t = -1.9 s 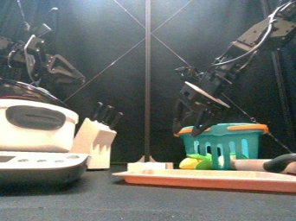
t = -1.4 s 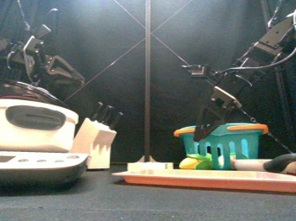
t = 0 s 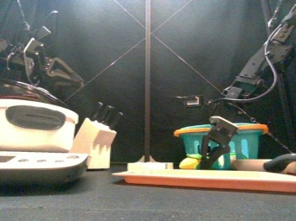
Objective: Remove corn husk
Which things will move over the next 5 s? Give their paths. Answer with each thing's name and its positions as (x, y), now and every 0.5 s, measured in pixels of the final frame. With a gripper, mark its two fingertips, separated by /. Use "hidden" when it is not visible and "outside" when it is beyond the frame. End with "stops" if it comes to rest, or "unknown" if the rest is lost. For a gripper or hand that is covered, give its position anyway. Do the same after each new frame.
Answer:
yellow toy corn cob with green husk: (195, 163) (193, 162) (185, 138) (175, 99) (167, 81) (164, 56) (163, 50) (162, 56) (163, 57) (163, 59) (163, 66)
green husk leaf: (198, 166) (196, 167) (189, 145) (178, 107) (170, 91) (166, 65) (165, 60) (164, 64) (165, 66) (165, 67) (165, 74)
robot's left gripper: (78, 84)/(78, 76) (77, 85)/(77, 77) (78, 84)/(77, 75) (91, 65)/(86, 56) (119, 72)/(111, 61) (133, 74)/(131, 62) (133, 79)/(139, 61) (134, 83)/(141, 60) (139, 85)/(145, 62) (144, 86)/(150, 63) (148, 89)/(154, 71)
robot's right gripper: (201, 160)/(200, 157) (201, 161)/(201, 158) (197, 141)/(198, 141) (189, 93)/(188, 101) (181, 77)/(179, 87) (178, 59)/(175, 73) (177, 48)/(173, 63) (176, 53)/(173, 67) (175, 55)/(173, 68) (175, 56)/(173, 69) (174, 63)/(172, 76)

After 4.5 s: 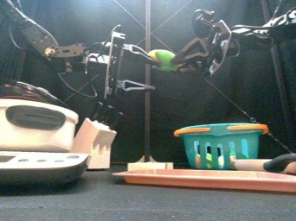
yellow toy corn cob with green husk: (163, 59) (163, 66) (163, 73) (163, 74) (161, 78) (158, 88) (158, 96) (162, 93) (164, 92) (165, 90) (167, 86)
green husk leaf: (165, 67) (165, 74) (165, 81) (164, 83) (161, 86) (158, 94) (157, 101) (161, 98) (163, 97) (163, 96) (164, 94)
robot's left gripper: (144, 86)/(150, 63) (148, 89)/(154, 71) (150, 84)/(152, 77) (150, 84)/(151, 80) (149, 86)/(150, 82) (145, 94)/(146, 90) (147, 101)/(149, 98) (150, 98)/(152, 95) (150, 99)/(152, 95) (150, 102)/(151, 99) (148, 101)/(150, 98)
robot's right gripper: (175, 56)/(173, 69) (174, 63)/(172, 76) (172, 70)/(171, 81) (170, 67)/(168, 83) (170, 65)/(169, 82) (166, 67)/(169, 80) (163, 81)/(168, 89) (161, 86)/(167, 91) (160, 90)/(165, 93) (160, 90)/(165, 93) (162, 83)/(166, 87)

